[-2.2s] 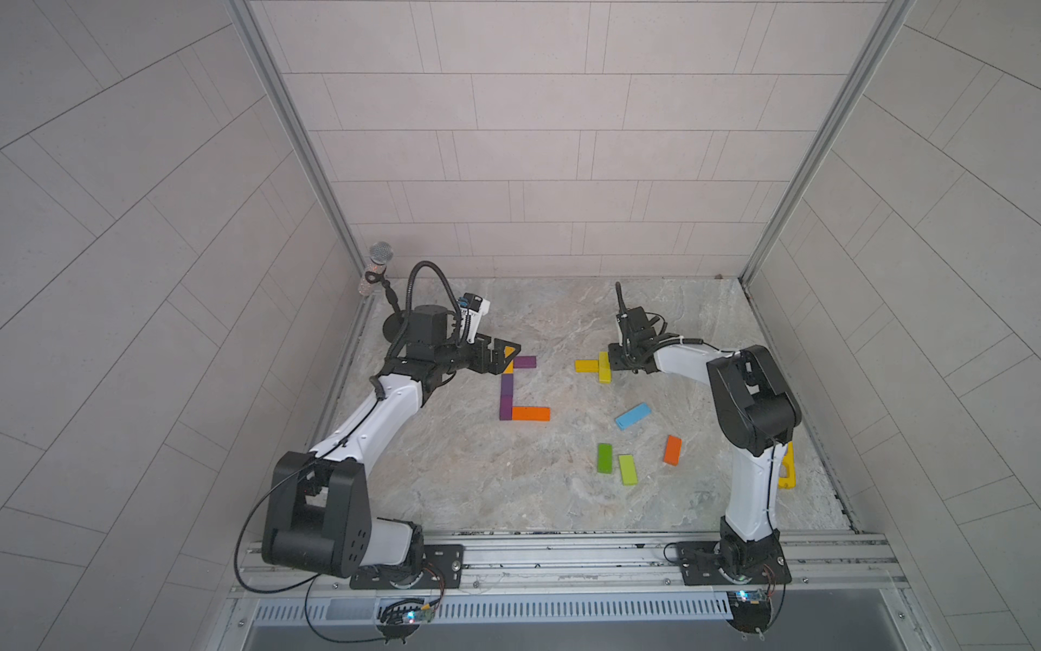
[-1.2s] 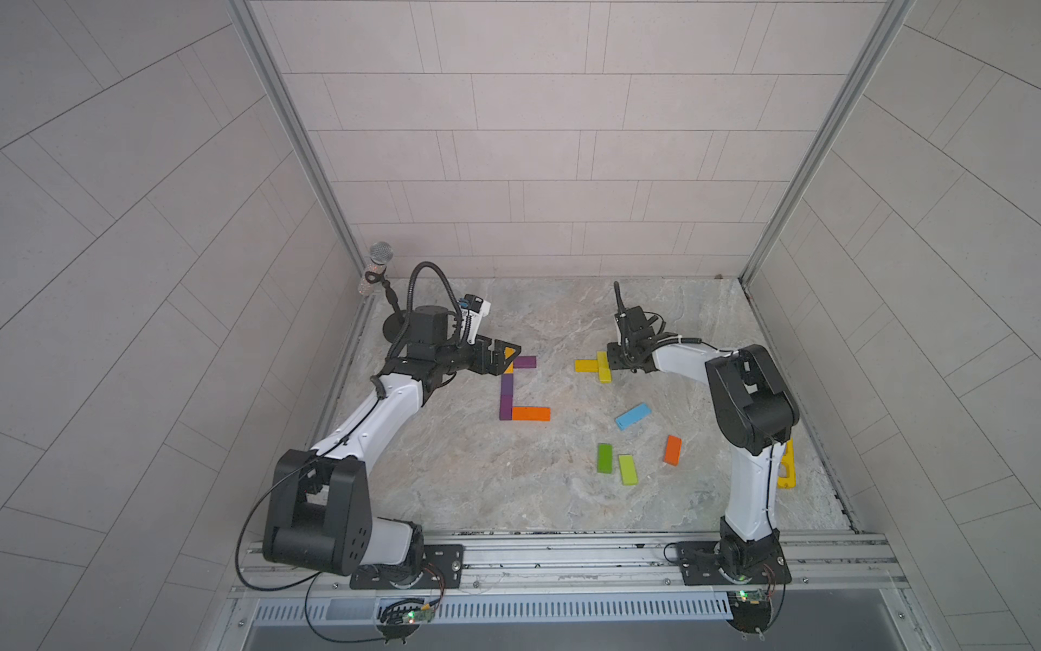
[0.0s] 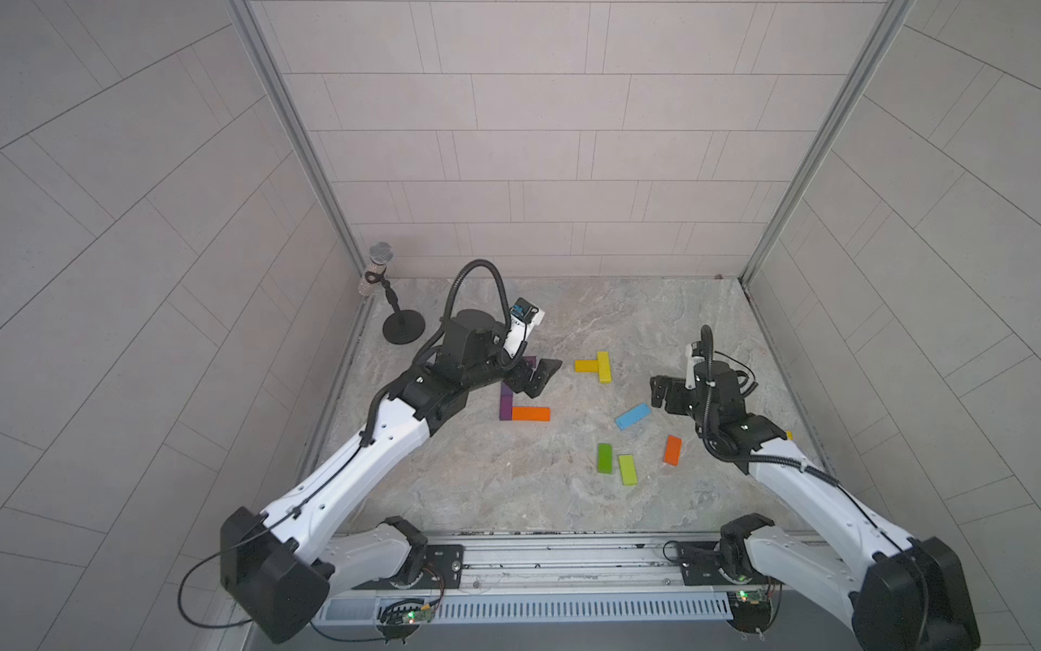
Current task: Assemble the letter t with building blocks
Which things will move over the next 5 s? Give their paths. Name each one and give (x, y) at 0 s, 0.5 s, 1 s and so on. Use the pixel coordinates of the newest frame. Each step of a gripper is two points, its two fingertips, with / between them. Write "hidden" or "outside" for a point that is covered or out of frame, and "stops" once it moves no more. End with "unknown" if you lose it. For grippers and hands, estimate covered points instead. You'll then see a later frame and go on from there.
red-orange block: (672, 449) (672, 449) (672, 449) (672, 449) (672, 449) (672, 447) (670, 422) (657, 350) hidden hidden hidden
left gripper: (561, 363)/(535, 395) (546, 376)/(533, 411) (547, 363)/(534, 396) (522, 405)/(516, 438) (521, 405)/(513, 438) (518, 407)/(512, 439) (512, 399)/(507, 430) (497, 375)/(494, 405) (486, 380)/(484, 402) stops
right gripper: (652, 404)/(670, 412) (658, 403)/(676, 413) (666, 403)/(684, 412) (667, 443)/(686, 451) (660, 446)/(683, 454) (661, 447)/(682, 453) (659, 420)/(680, 427) (641, 354)/(660, 358) (622, 352)/(637, 365) (623, 354)/(633, 368) (624, 357)/(629, 371)

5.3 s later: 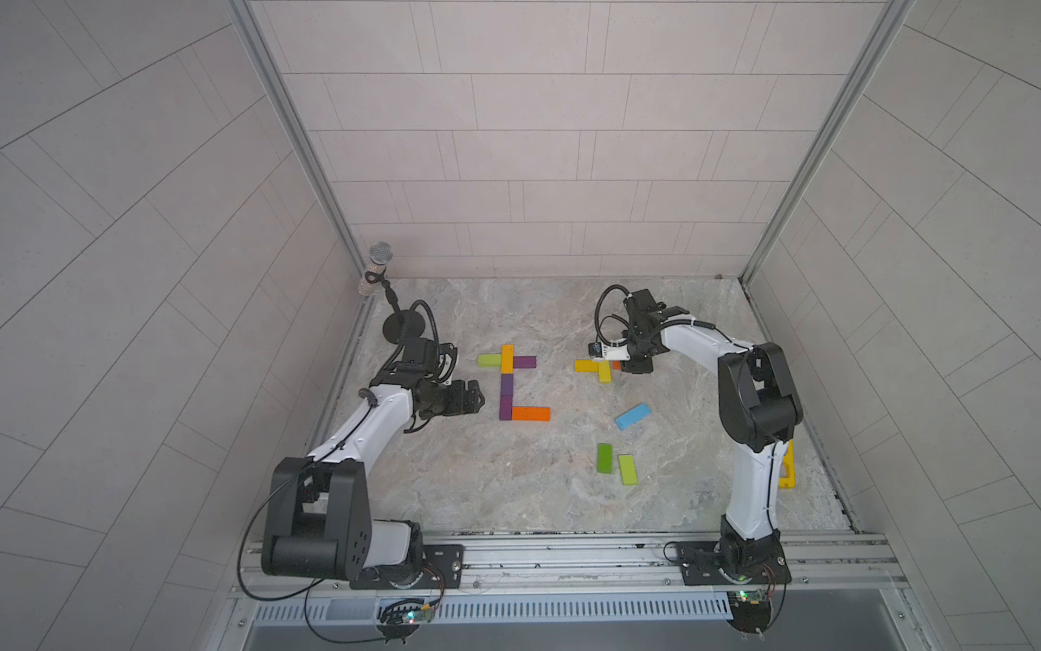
right gripper: (625, 358)/(626, 373) (625, 357)/(625, 370) (625, 358)/(625, 372) (625, 359)/(625, 374) (625, 360)/(625, 374) (625, 360)/(625, 374) (623, 360)/(623, 374) (623, 358)/(623, 376) (626, 334)/(623, 348) (618, 335)/(631, 355) (634, 350)/(641, 356)

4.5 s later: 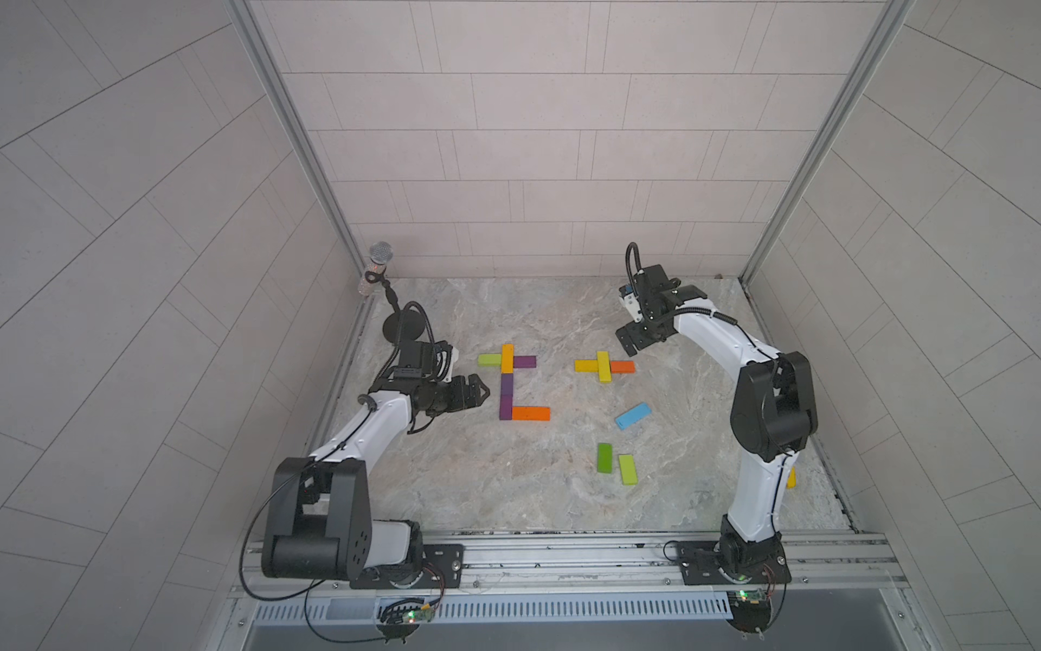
right gripper: (618, 335)/(631, 355) (634, 350)/(641, 356) (635, 359)/(641, 364) (635, 365)/(640, 368) (633, 365)/(638, 369) (633, 365)/(636, 369) (645, 342)/(657, 347) (641, 360)/(659, 365) (634, 415)/(654, 418) (630, 458)/(650, 459) (627, 478)/(645, 478)

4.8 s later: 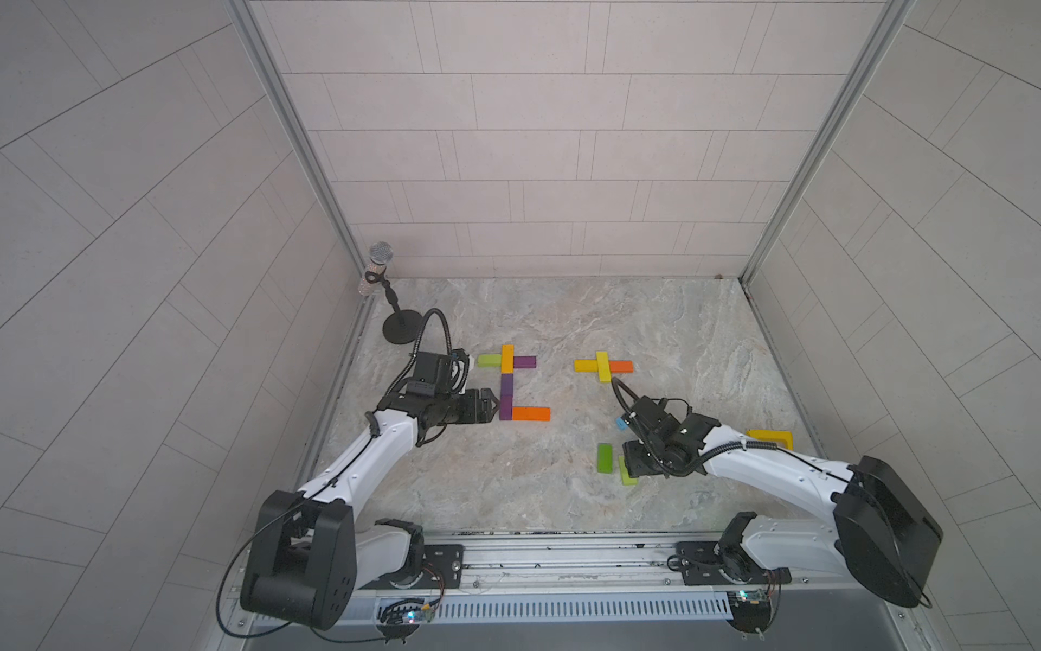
lime green block: (628, 469) hidden hidden hidden (639, 397) (628, 395) (614, 391) stops
right gripper: (628, 474)/(647, 474) (626, 485)/(643, 485) (623, 480)/(638, 480) (621, 469)/(636, 468) (629, 414)/(645, 415) (618, 398)/(636, 400) (604, 393)/(622, 394) stops

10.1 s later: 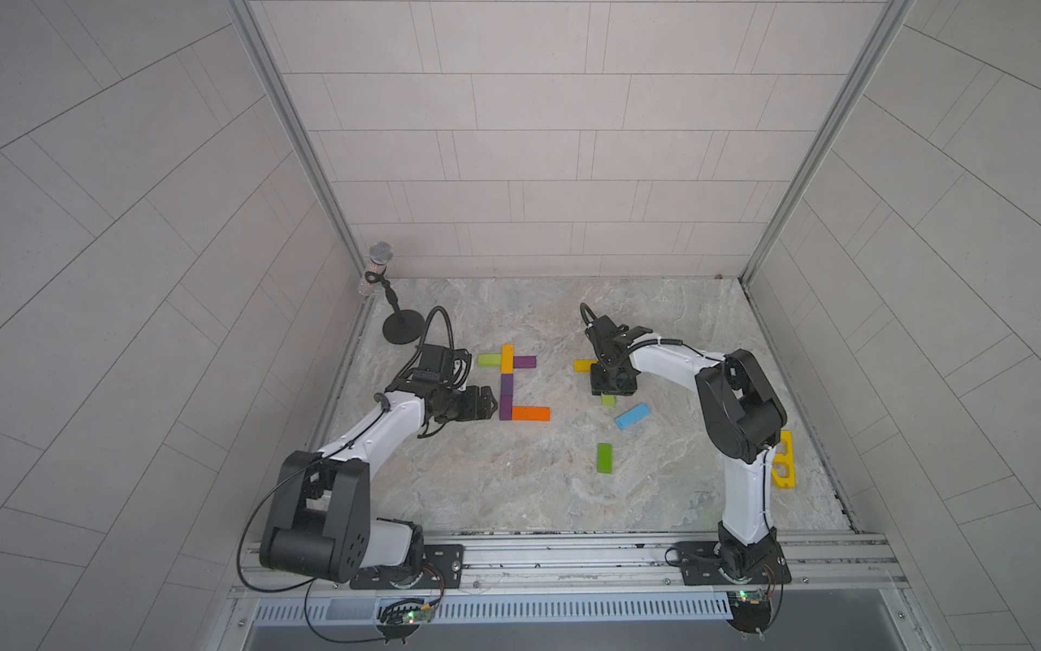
right gripper: (595, 392)/(616, 392) (595, 394)/(616, 394) (594, 394)/(616, 394) (594, 394)/(616, 394) (584, 394)/(625, 392) (595, 392)/(634, 394) (597, 404)/(632, 407) (599, 414)/(634, 415) (602, 423)/(638, 421) (603, 441)/(639, 436) (598, 463)/(631, 455)

